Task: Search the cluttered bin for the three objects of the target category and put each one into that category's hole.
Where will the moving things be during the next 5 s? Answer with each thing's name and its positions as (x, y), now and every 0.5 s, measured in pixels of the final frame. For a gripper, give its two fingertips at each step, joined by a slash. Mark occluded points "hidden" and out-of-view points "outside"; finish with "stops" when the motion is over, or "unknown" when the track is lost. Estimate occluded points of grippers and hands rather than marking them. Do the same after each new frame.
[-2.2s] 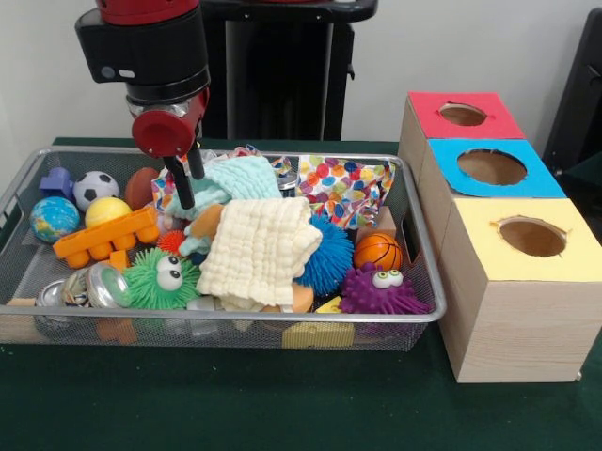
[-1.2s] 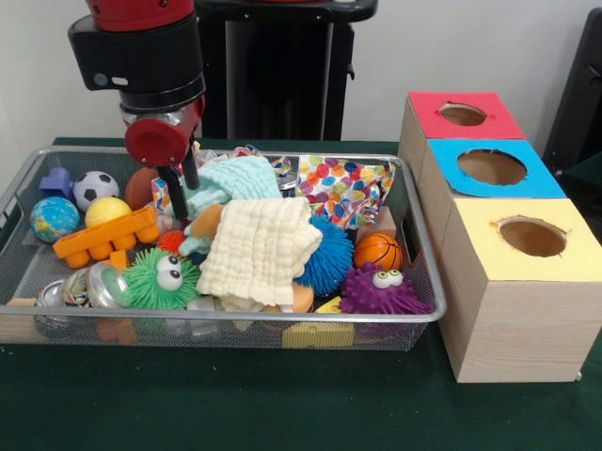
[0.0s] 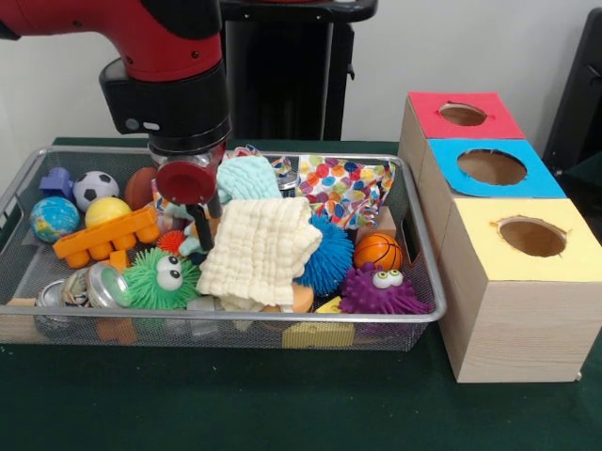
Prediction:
brown plush monkey: (218, 228) (218, 228) (217, 229) (216, 231) (216, 230) (215, 228) (215, 228) (217, 231) (220, 239) (223, 241) (220, 227)
gripper: (217, 222)/(213, 246) (208, 220)/(203, 243) (203, 220)/(199, 244) (208, 223)/(204, 248) (208, 212)/(204, 237) (211, 195)/(207, 220) (212, 195)/(209, 220) (218, 199)/(214, 225) (222, 212)/(219, 232) (221, 226)/(221, 226) (215, 209)/(215, 209)

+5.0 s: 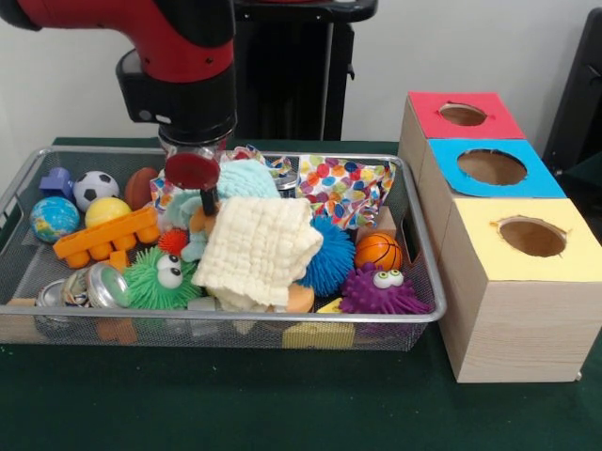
brown plush monkey: (220, 225) (233, 195) (271, 167) (315, 136) (321, 137) (344, 135) (409, 100) (447, 64) (432, 69) (428, 81) (428, 96)
cream cloth: (257, 251) (262, 244) (279, 240) (292, 249) (292, 254) stops
mint green cloth: (226, 197) (219, 184) (233, 174) (252, 185) (253, 193) stops
gripper: (215, 209)/(215, 209) (230, 177)/(230, 177) (282, 147)/(282, 147) (327, 111)/(327, 111) (327, 107)/(327, 107) (345, 121)/(345, 121) (432, 69)/(432, 69) (457, 36)/(457, 36) (431, 51)/(431, 51) (436, 62)/(436, 62) (435, 83)/(435, 83)

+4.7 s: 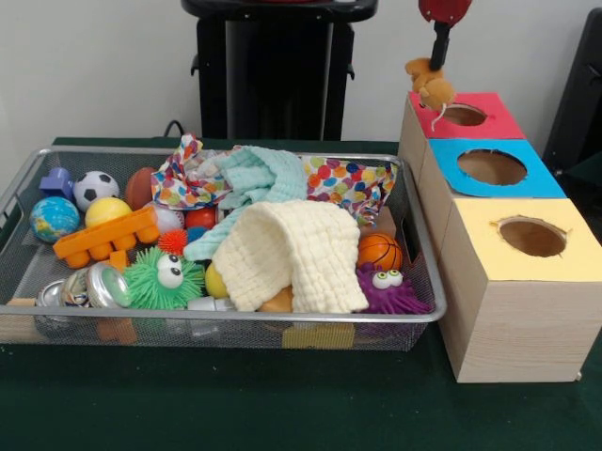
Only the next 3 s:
brown plush monkey: (431, 85) (426, 103) (437, 96) (456, 103) hidden hidden hidden
gripper: (438, 66)/(438, 66) (435, 88)/(435, 88) (449, 93)/(449, 93) (460, 92)/(460, 92) (470, 93)/(470, 93) (484, 95)/(484, 95) (478, 100)/(465, 112)

